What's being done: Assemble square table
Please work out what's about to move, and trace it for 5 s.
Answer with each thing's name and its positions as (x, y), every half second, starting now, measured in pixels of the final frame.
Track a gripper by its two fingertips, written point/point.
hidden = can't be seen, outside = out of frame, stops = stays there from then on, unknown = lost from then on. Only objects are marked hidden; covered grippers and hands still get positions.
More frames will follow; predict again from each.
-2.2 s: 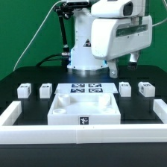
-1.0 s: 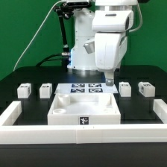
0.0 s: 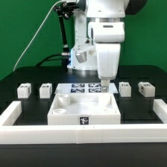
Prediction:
white square tabletop: (84, 109) (84, 109) (84, 109) (84, 109) (85, 110) (87, 110) (99, 112) (115, 114) (129, 116) stops
gripper: (104, 91)/(102, 83) (102, 91)/(99, 83) (93, 96)/(91, 87) (92, 103)/(90, 94) (91, 100)/(91, 97) (91, 98)/(91, 98) (100, 100)/(100, 99) (121, 103)/(120, 102) (128, 104)/(127, 103) (128, 106)/(126, 101) (129, 108)/(124, 99)

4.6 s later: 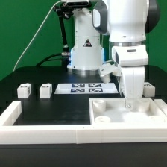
gripper: (129, 107)/(125, 100) (129, 108)/(125, 99) (130, 90)/(133, 84) (130, 88)/(137, 83) (132, 86)/(149, 82) (140, 84)/(161, 81) (139, 83)/(160, 80) (139, 81)/(159, 79) (138, 80)/(158, 78) (140, 83)/(159, 81) (137, 86)/(156, 85)

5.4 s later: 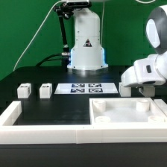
white table leg with tags: (147, 89) (148, 89) (149, 80) (150, 70) (150, 63) (151, 61) (150, 66) (148, 71) (149, 76) (153, 81) (158, 86)
gripper: (139, 87)/(154, 85) (142, 86)/(150, 86) (145, 80)/(153, 78) (145, 72)/(153, 70) (143, 69)/(153, 67) (143, 60)/(153, 59) (144, 67)/(154, 66) (142, 68)/(153, 67) (142, 79)/(153, 78) (150, 85)/(162, 84) (149, 88)/(161, 87)

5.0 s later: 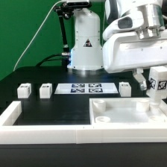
white table leg with tags: (158, 86) (160, 95) (159, 100) (159, 101) (161, 101) (162, 102) stops
gripper: (149, 88)/(161, 87) (151, 98)/(163, 96) (150, 103)/(162, 101) (150, 104)/(162, 102) (150, 104)/(163, 102) (143, 105)/outside (146, 95)/outside (147, 92)/outside (151, 92)/outside (152, 92)/outside (153, 92)/outside

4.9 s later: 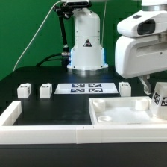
gripper: (153, 92)/outside (159, 91)/outside (159, 90)/outside (157, 90)/outside (155, 88)/outside (158, 88)/outside (155, 87)/outside (151, 90)/outside (153, 91)/outside (155, 92)/outside (160, 91)/outside

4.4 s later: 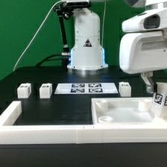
gripper: (156, 92)/outside (160, 91)/outside (159, 91)/outside (155, 91)/outside (155, 90)/outside (157, 90)/outside (152, 90)/outside (150, 94)/outside (151, 97)/outside (157, 96)/outside (159, 95)/outside

